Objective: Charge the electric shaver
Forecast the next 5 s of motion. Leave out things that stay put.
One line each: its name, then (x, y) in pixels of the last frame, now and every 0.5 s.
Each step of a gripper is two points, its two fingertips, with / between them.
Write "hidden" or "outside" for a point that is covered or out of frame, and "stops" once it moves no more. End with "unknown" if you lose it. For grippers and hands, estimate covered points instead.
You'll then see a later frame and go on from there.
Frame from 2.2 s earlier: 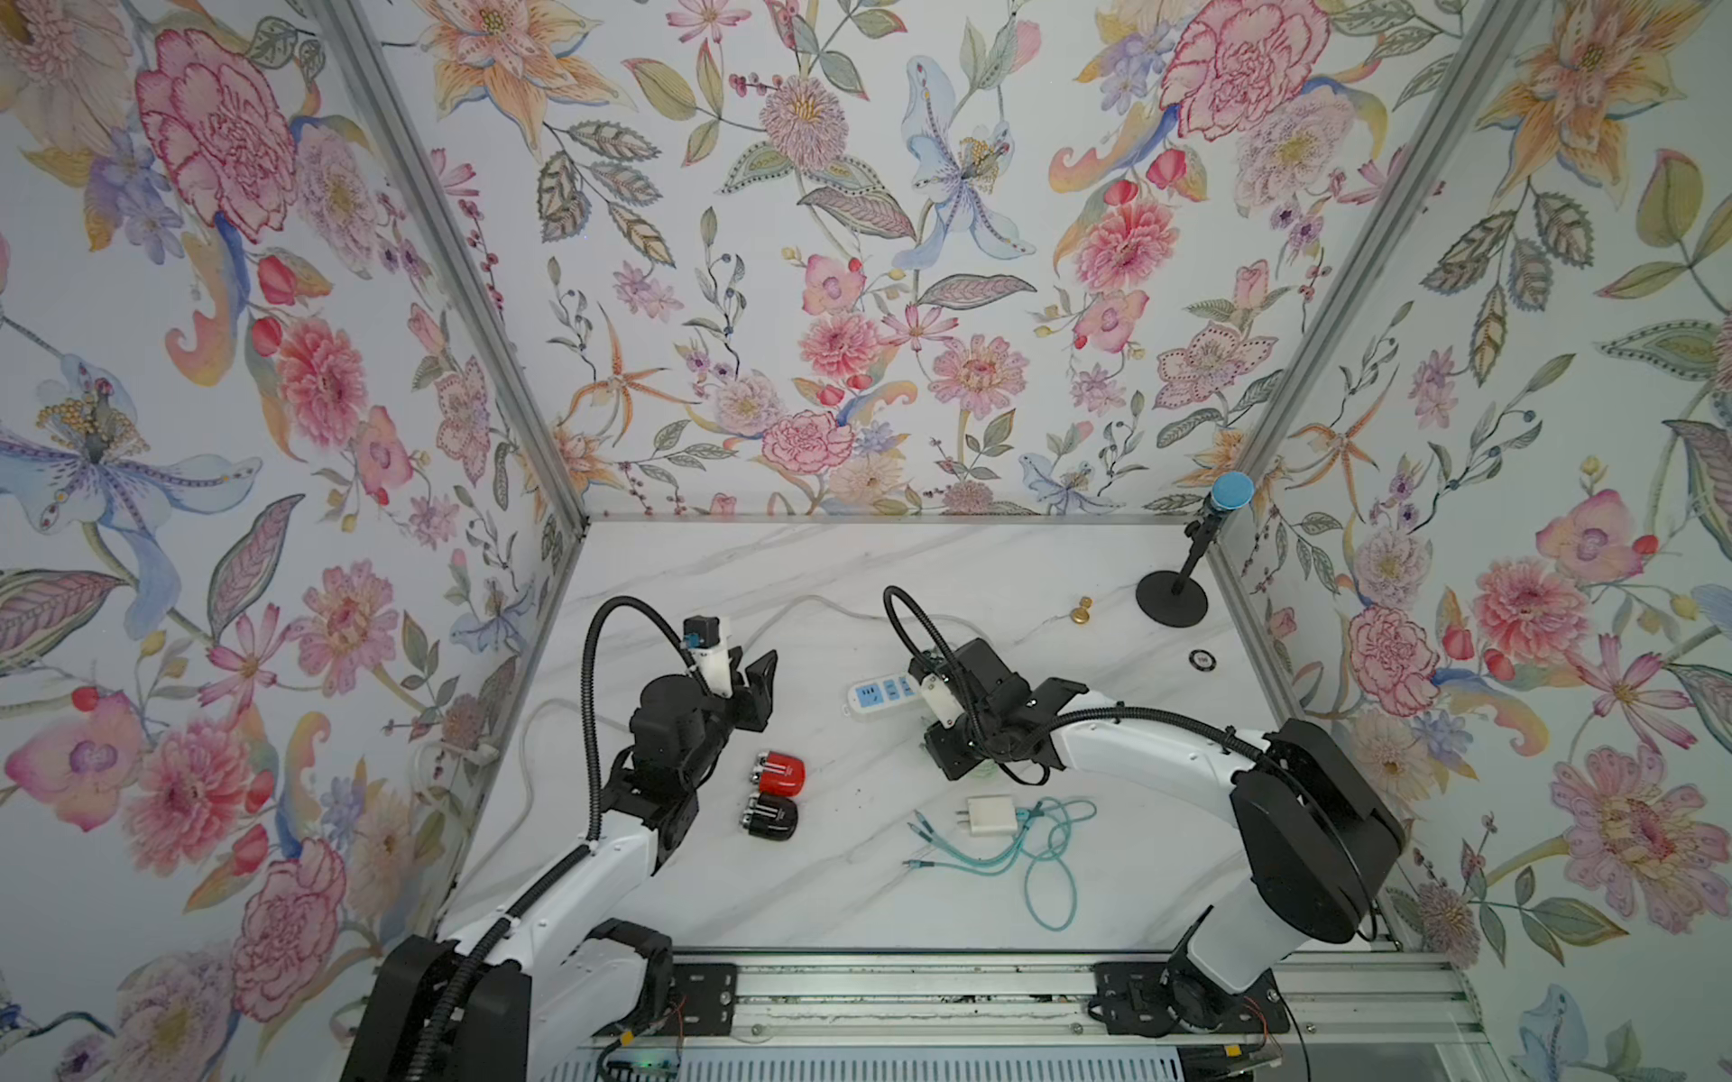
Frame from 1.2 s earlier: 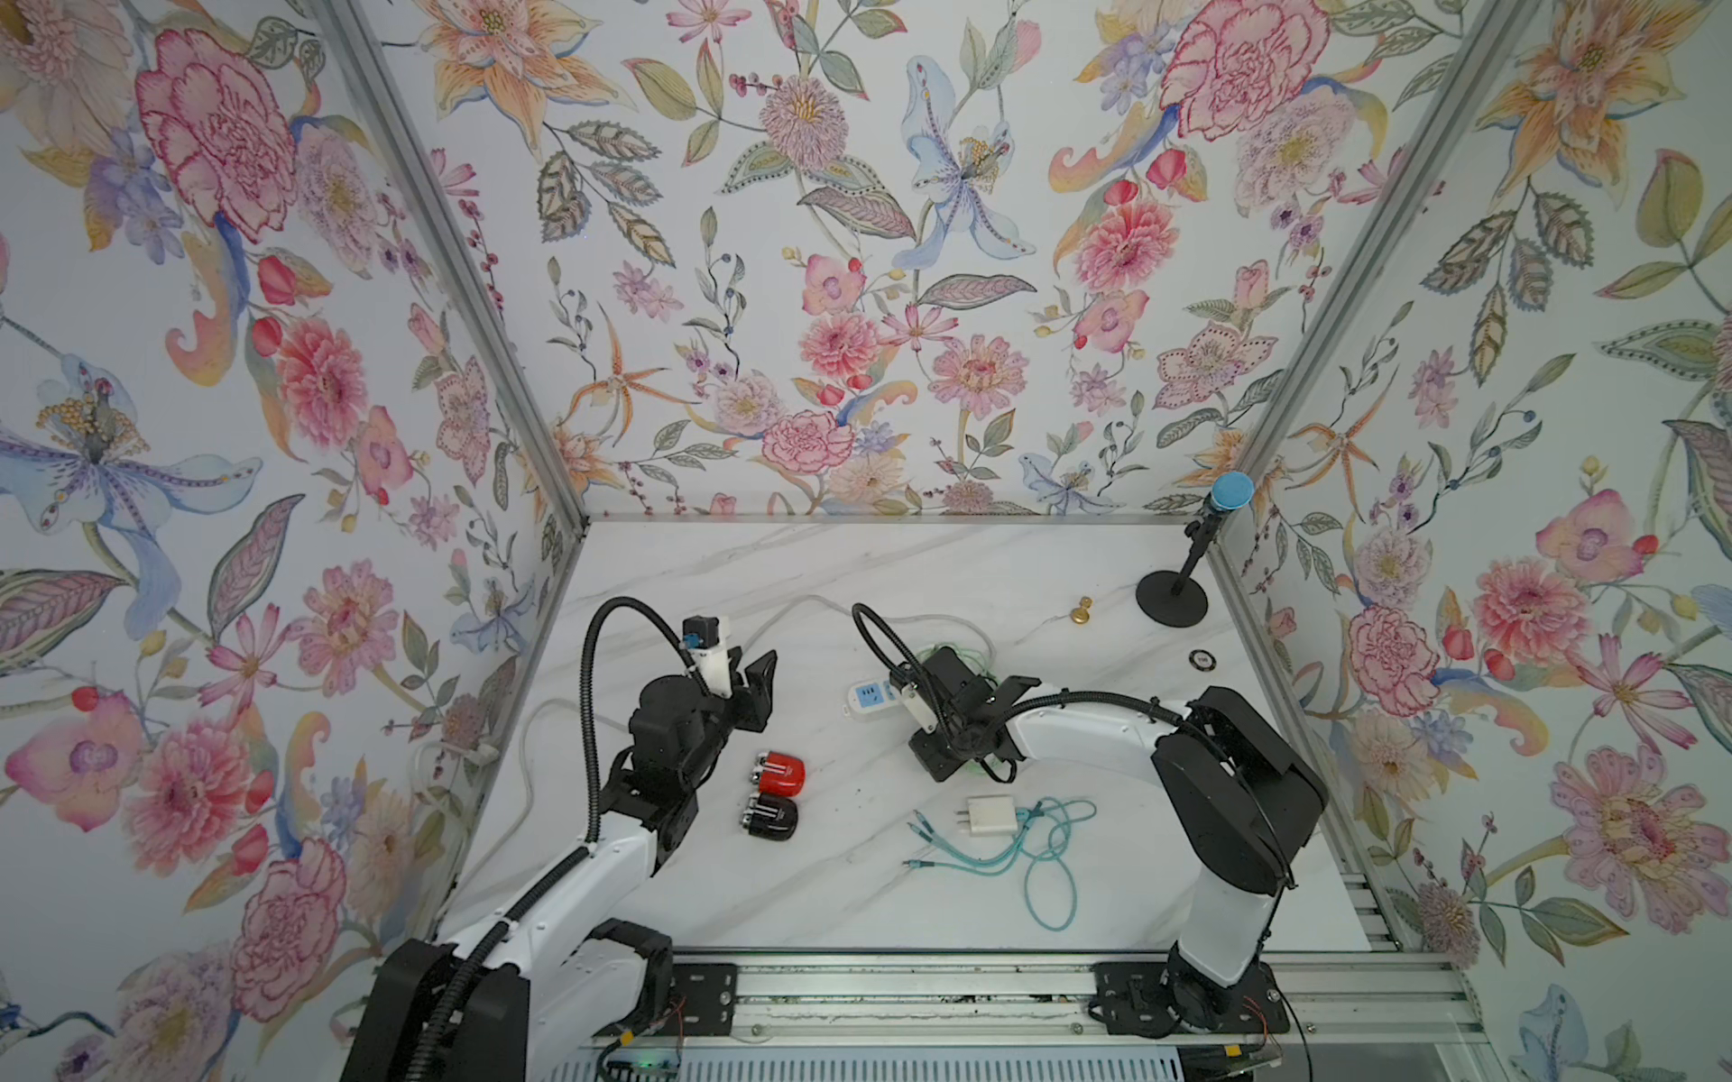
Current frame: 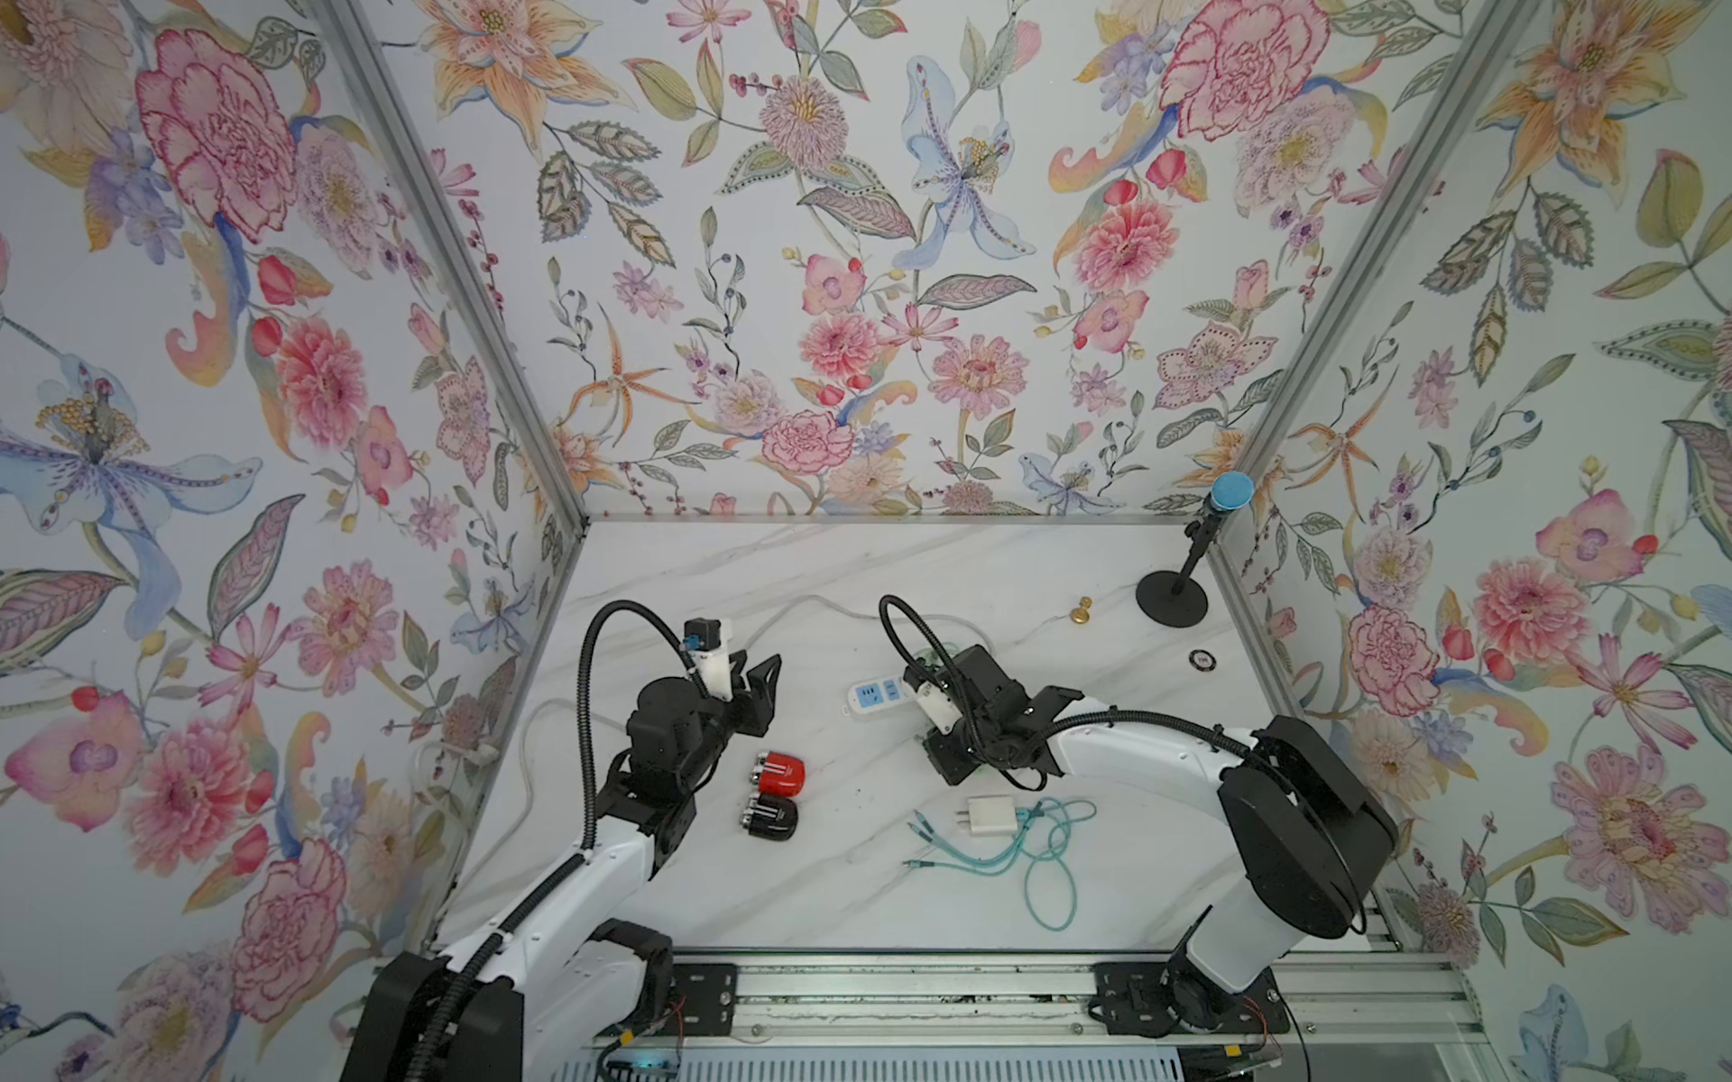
robot's left gripper: (746, 655)/(778, 659) (746, 659)/(778, 663) (747, 662)/(779, 665) (748, 663)/(779, 667) (749, 665)/(780, 668) (749, 665)/(780, 669) (748, 663)/(779, 667) (797, 683)/(824, 691) (854, 702)/(876, 713) (876, 696)/(896, 708) (885, 683)/(903, 693)
robot's right gripper: (928, 750)/(933, 746) (932, 762)/(940, 754) (934, 758)/(944, 749) (938, 753)/(950, 743) (936, 749)/(949, 737) (944, 745)/(953, 737) (945, 744)/(947, 743) (928, 729)/(928, 728) (927, 719)/(927, 718) stops

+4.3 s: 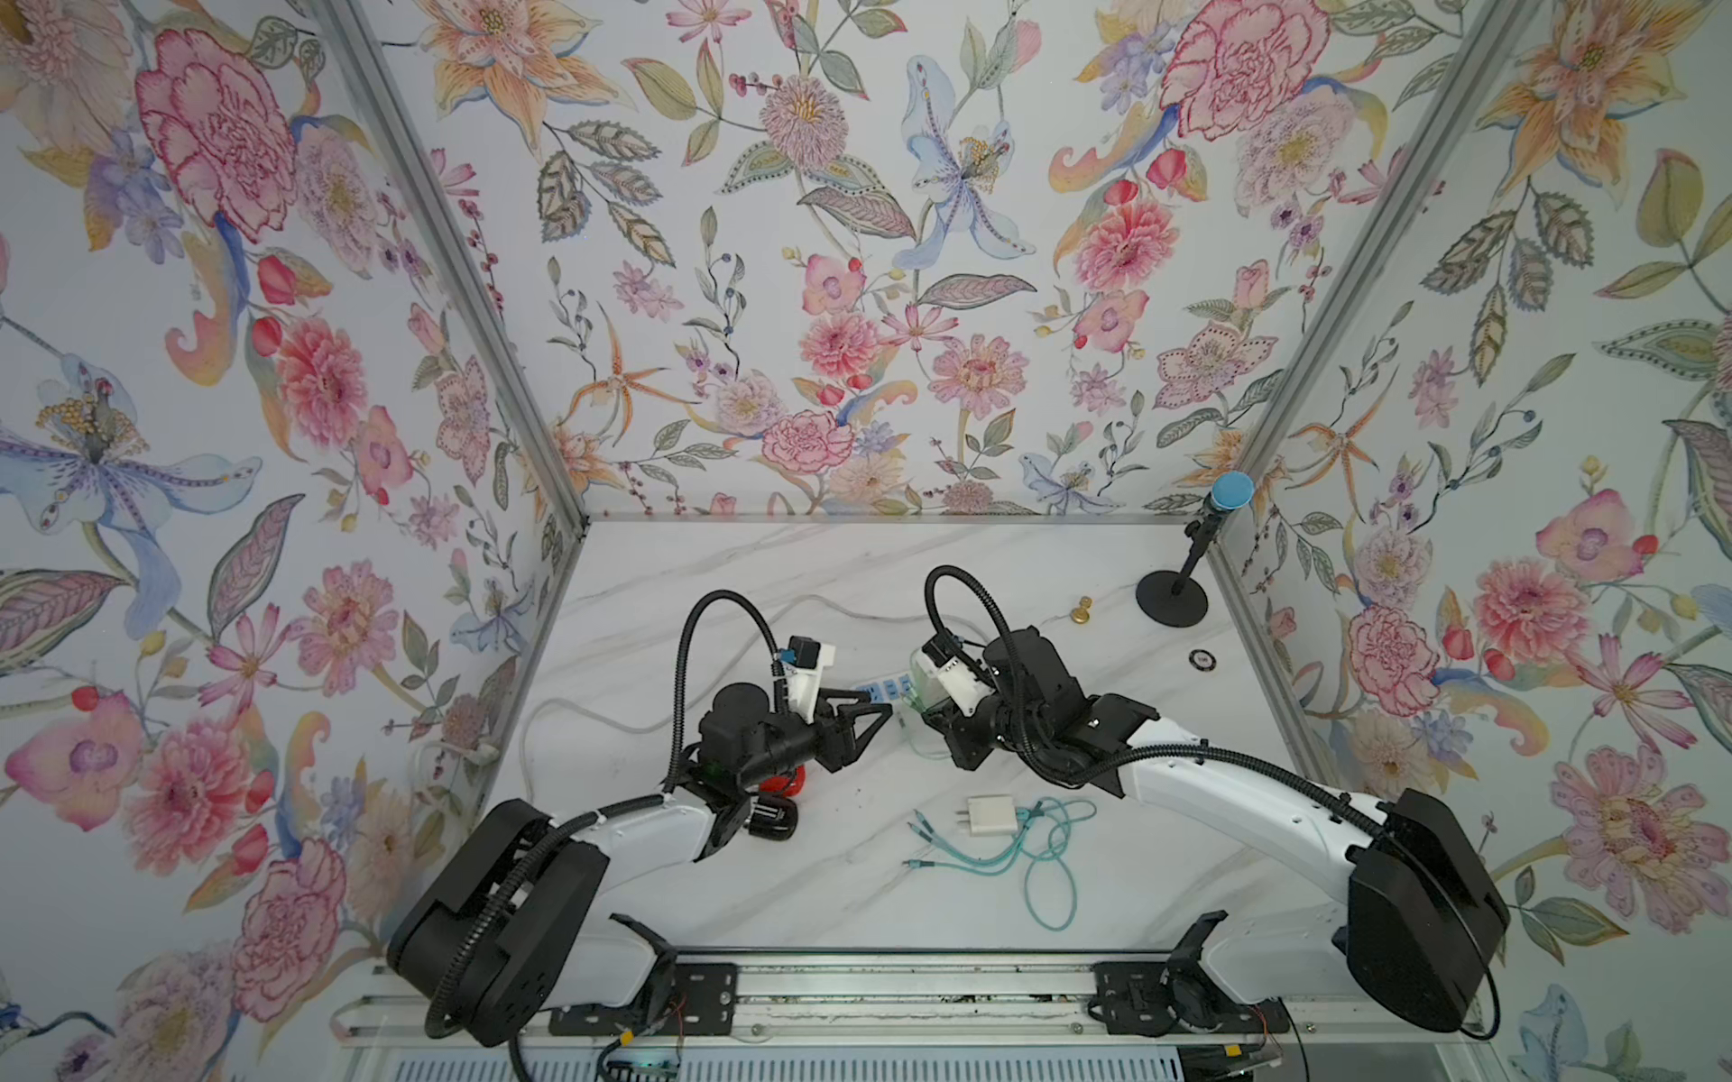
robot's left gripper: (871, 698)/(892, 710) (882, 686)/(901, 697) (891, 681)/(904, 688) stops
robot's right gripper: (925, 718)/(925, 717) (923, 719)/(924, 718) (922, 714)/(923, 713) (921, 709)/(922, 708) (921, 698)/(922, 697) (916, 692)/(917, 691) (915, 698)/(916, 697) (916, 696)/(917, 695) (929, 699)/(948, 683) (928, 710)/(946, 692) (912, 715)/(927, 696)

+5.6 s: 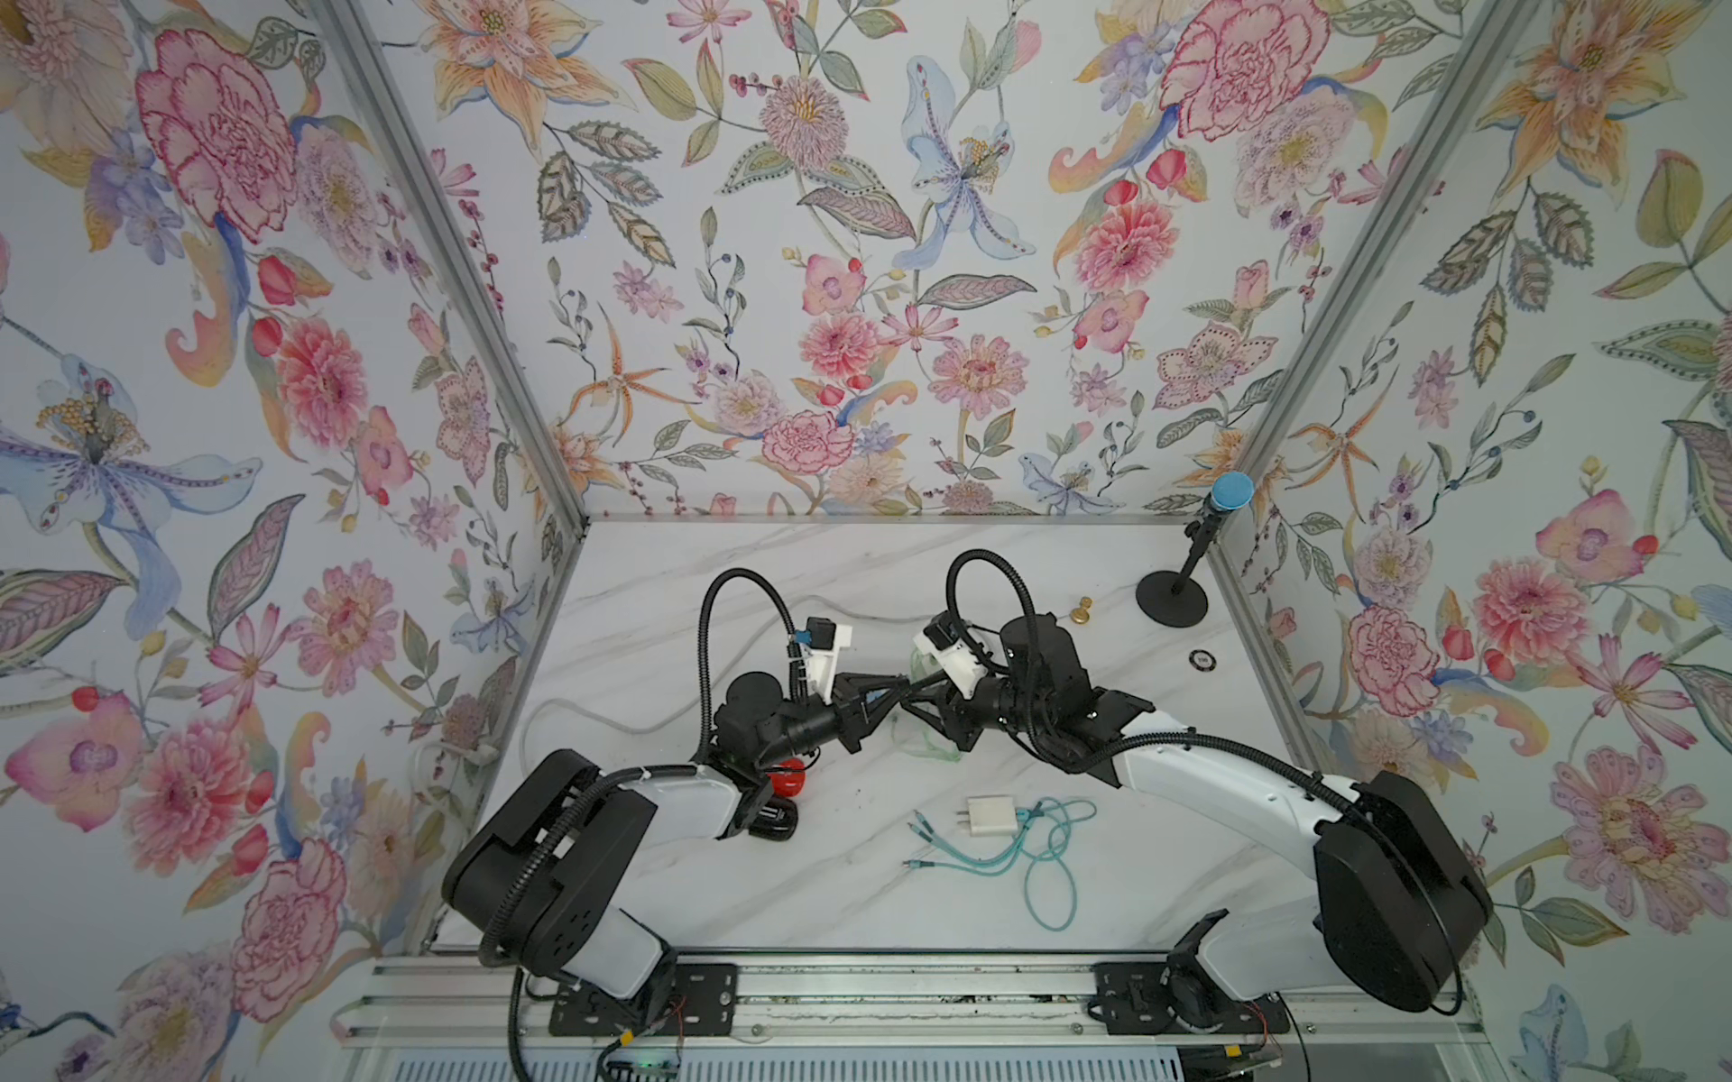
robot's right gripper: (902, 702)/(909, 691) (901, 702)/(902, 700) (902, 711)/(903, 709) (904, 709)/(905, 707) (905, 709)/(905, 708) (905, 712)/(906, 710) (916, 702)/(925, 689) (928, 732)/(933, 717) (912, 734)/(916, 720) (906, 726)/(909, 716) (910, 718)/(911, 711)

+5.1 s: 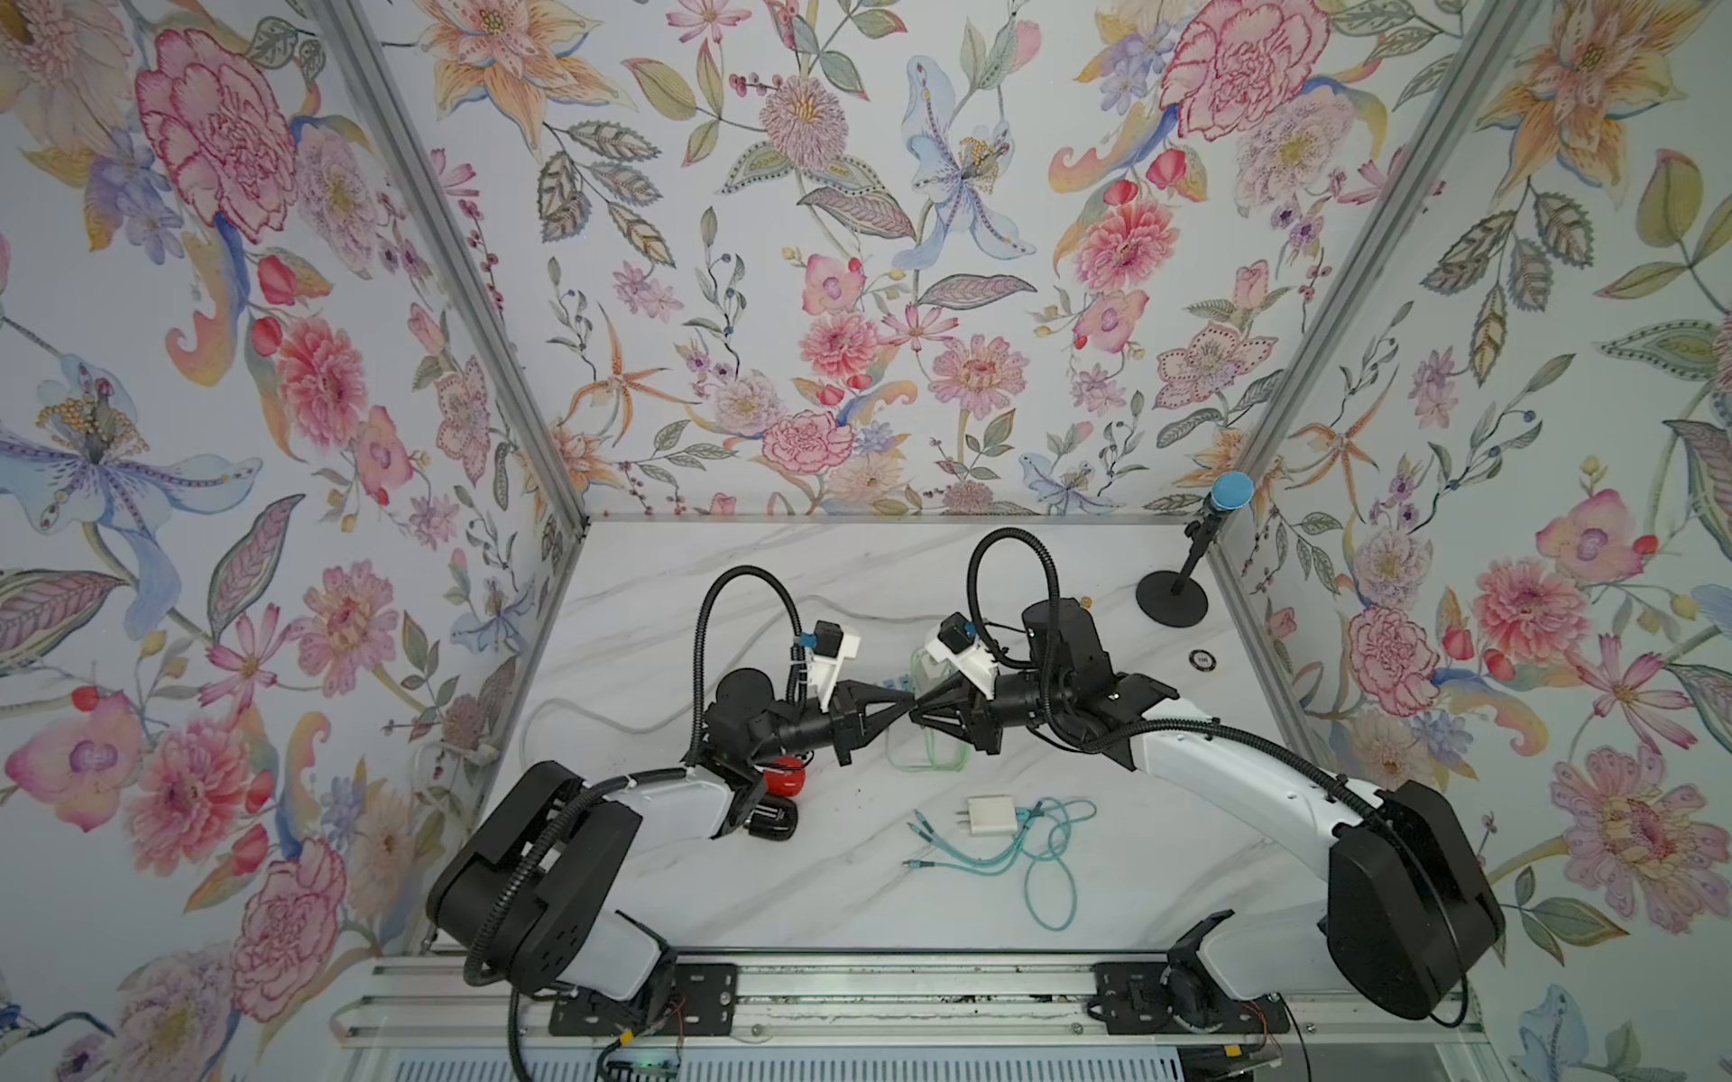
robot's left gripper: (914, 701)/(914, 701) (914, 701)/(914, 701) (914, 701)/(914, 701) (914, 700)/(914, 700) (870, 664)/(887, 680) (763, 633)/(797, 660) (771, 719)/(783, 761) (777, 744)/(781, 794) (778, 734)/(782, 781) (786, 721)/(793, 765) (779, 707)/(797, 748)

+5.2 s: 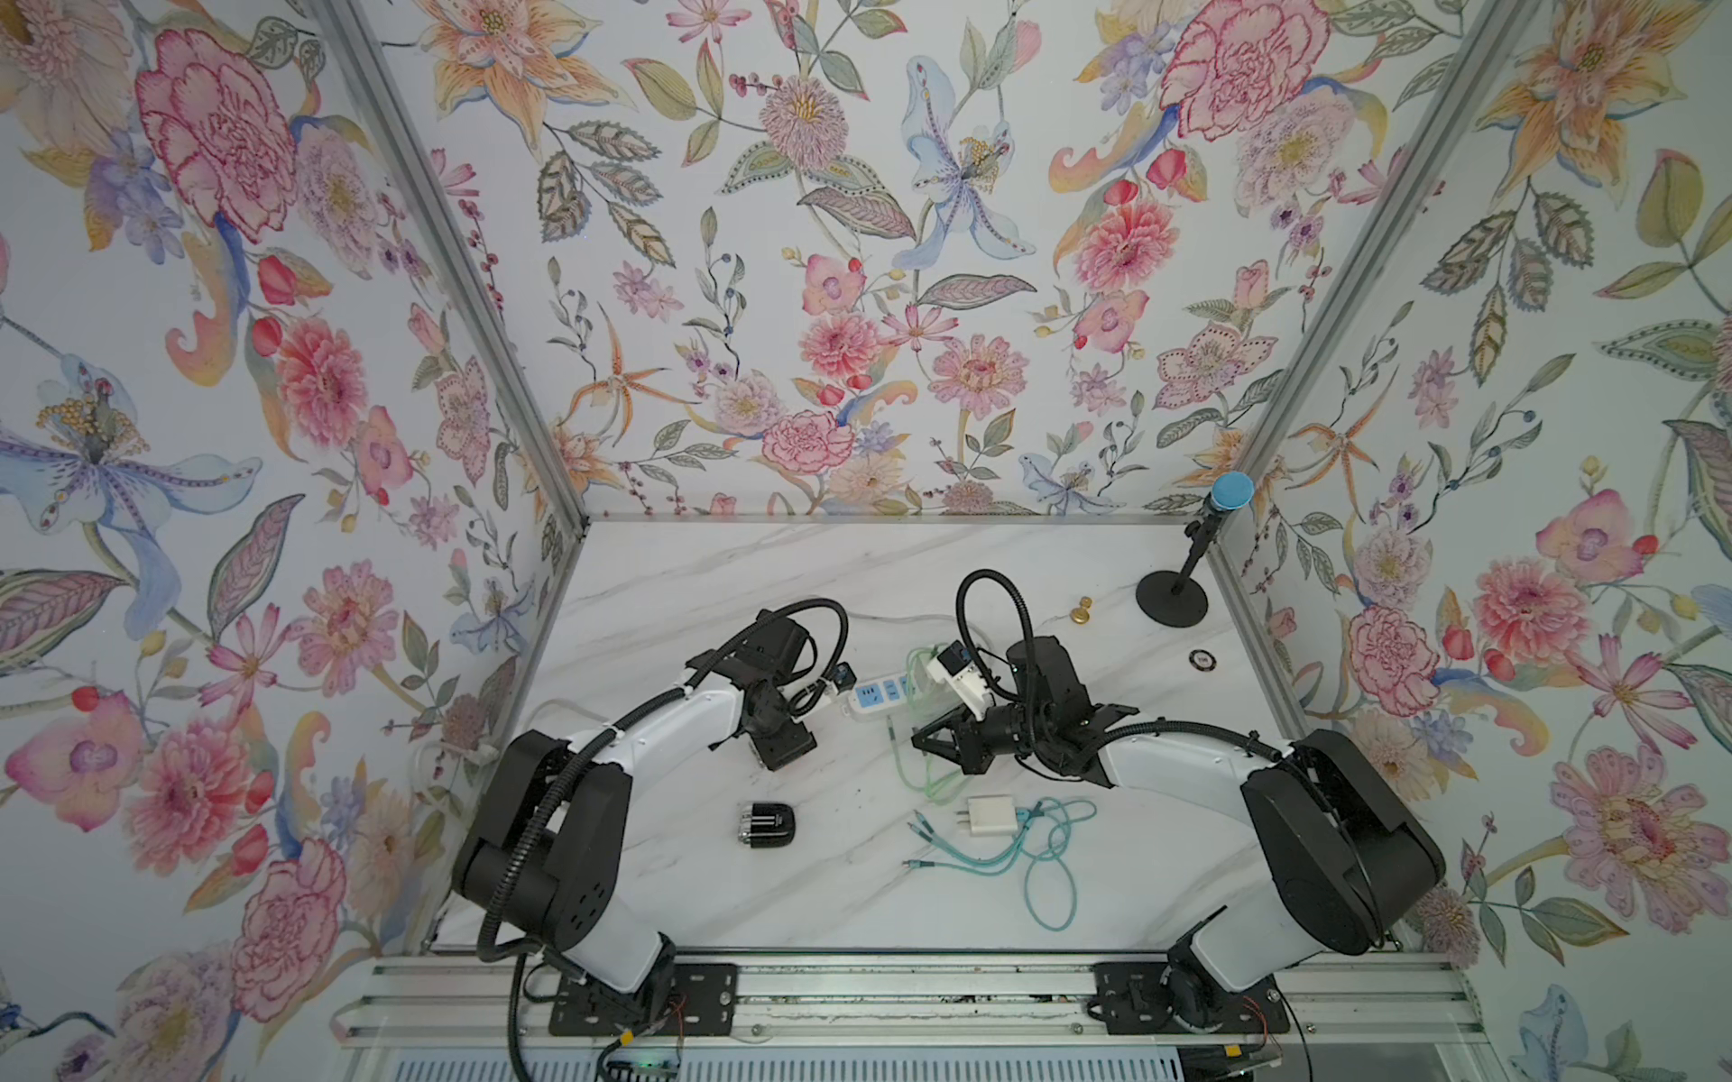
red electric shaver: hidden hidden hidden (804, 749) (804, 743) (804, 735) (816, 724) (834, 740) (852, 751) stops
robot's left gripper: (779, 711)/(800, 750) (770, 721)/(796, 756) (780, 728)/(802, 755) (799, 728)/(822, 759) (795, 731)/(818, 762) (792, 736)/(814, 766) (823, 702)/(840, 742) (838, 716)/(846, 762) (852, 735)/(852, 781) stops
robot's right gripper: (914, 741)/(916, 739) (914, 743)/(916, 742) (916, 741)/(917, 740) (924, 737)/(926, 735) (926, 740)/(927, 738) (931, 743)/(933, 741) (937, 716)/(938, 714) (905, 774)/(906, 771) (891, 771)/(892, 769) stops

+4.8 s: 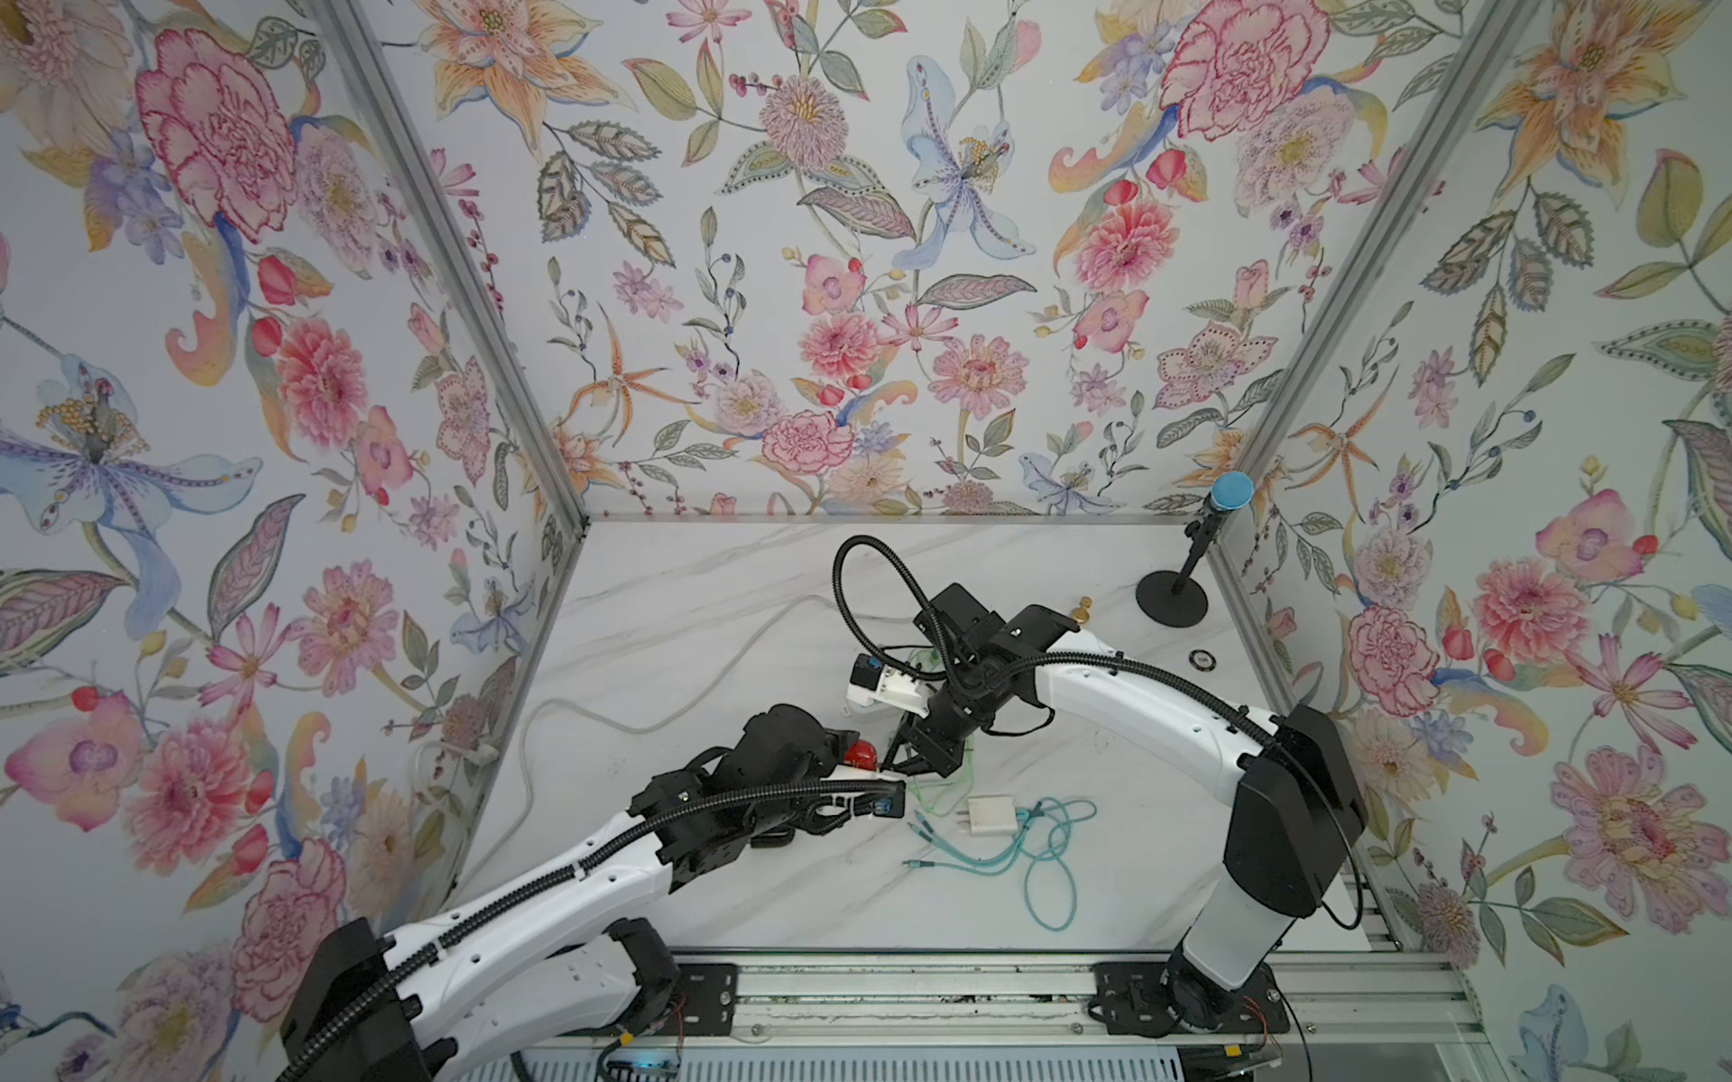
red electric shaver: (855, 757) (858, 761) (869, 774) (881, 784) (888, 793) (890, 801) (890, 811) (883, 810) (889, 802) (894, 796) (898, 786)
robot's left gripper: (856, 738)/(855, 784) (858, 739)/(856, 785) (874, 753)/(865, 797) (888, 766)/(875, 810) (897, 769)/(885, 813) (902, 774)/(894, 819) (905, 786)/(895, 830) (896, 786)/(886, 829) (901, 777)/(895, 820) (905, 775)/(903, 819) (904, 766)/(908, 811)
robot's right gripper: (884, 777)/(885, 774) (883, 780)/(884, 778) (894, 795)/(894, 793) (906, 807)/(906, 805) (914, 807)/(915, 805) (921, 814)/(921, 811) (920, 827)/(921, 824) (911, 826)/(912, 824) (917, 809)/(919, 808) (921, 805)/(922, 804) (924, 790)/(926, 789)

